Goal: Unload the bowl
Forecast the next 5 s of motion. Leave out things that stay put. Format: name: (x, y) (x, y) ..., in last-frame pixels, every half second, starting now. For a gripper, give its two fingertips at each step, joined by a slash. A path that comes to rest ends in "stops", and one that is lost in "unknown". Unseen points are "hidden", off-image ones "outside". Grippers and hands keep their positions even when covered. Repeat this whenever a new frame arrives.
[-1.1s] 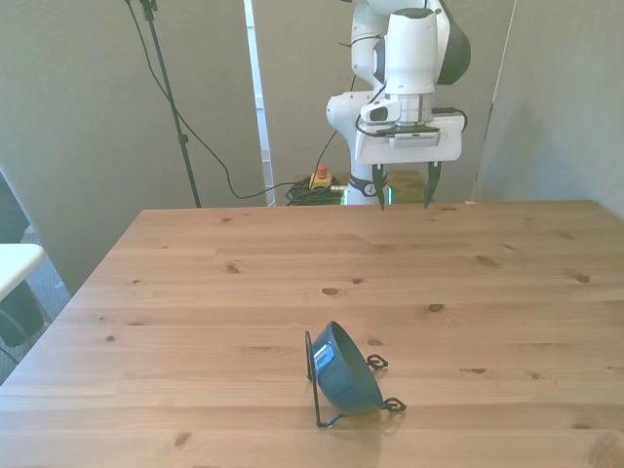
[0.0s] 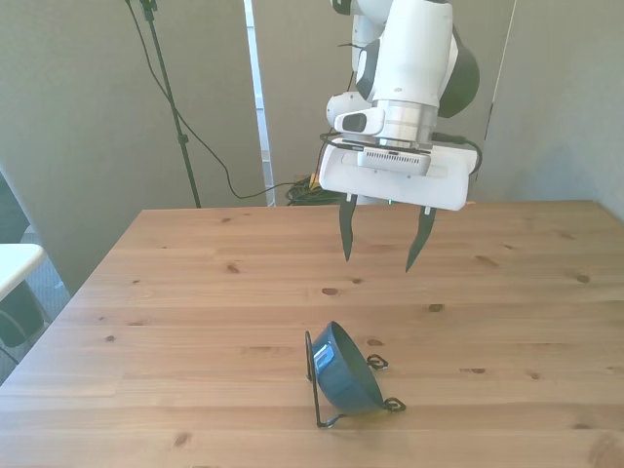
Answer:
blue bowl: (347, 370) (347, 370) (347, 370) (347, 370) (347, 370) (347, 370) (349, 373) (416, 336) (441, 314) (456, 296) (471, 279)
gripper: (350, 256)/(404, 267) (332, 295)/(386, 318) (301, 316)/(352, 346) (300, 320)/(351, 352) (307, 326)/(343, 349) (317, 332)/(334, 343) (326, 336)/(326, 337) (366, 310)/(366, 310) (451, 277)/(451, 277) (443, 266)/(443, 266) (438, 268)/(438, 268)

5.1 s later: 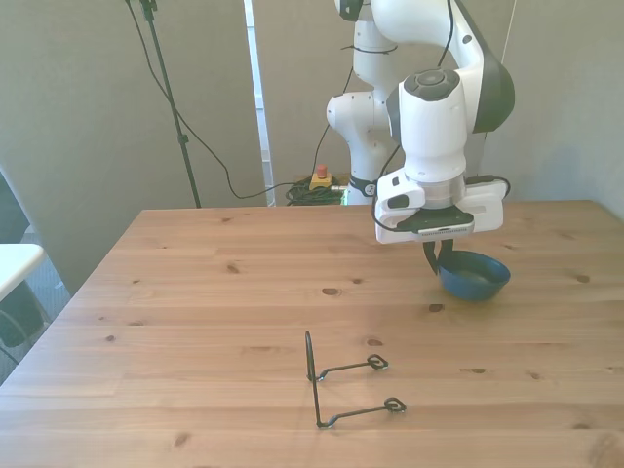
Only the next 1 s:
gripper: (438, 269)/(438, 269) (433, 270)/(440, 269) (426, 267)/(452, 264)

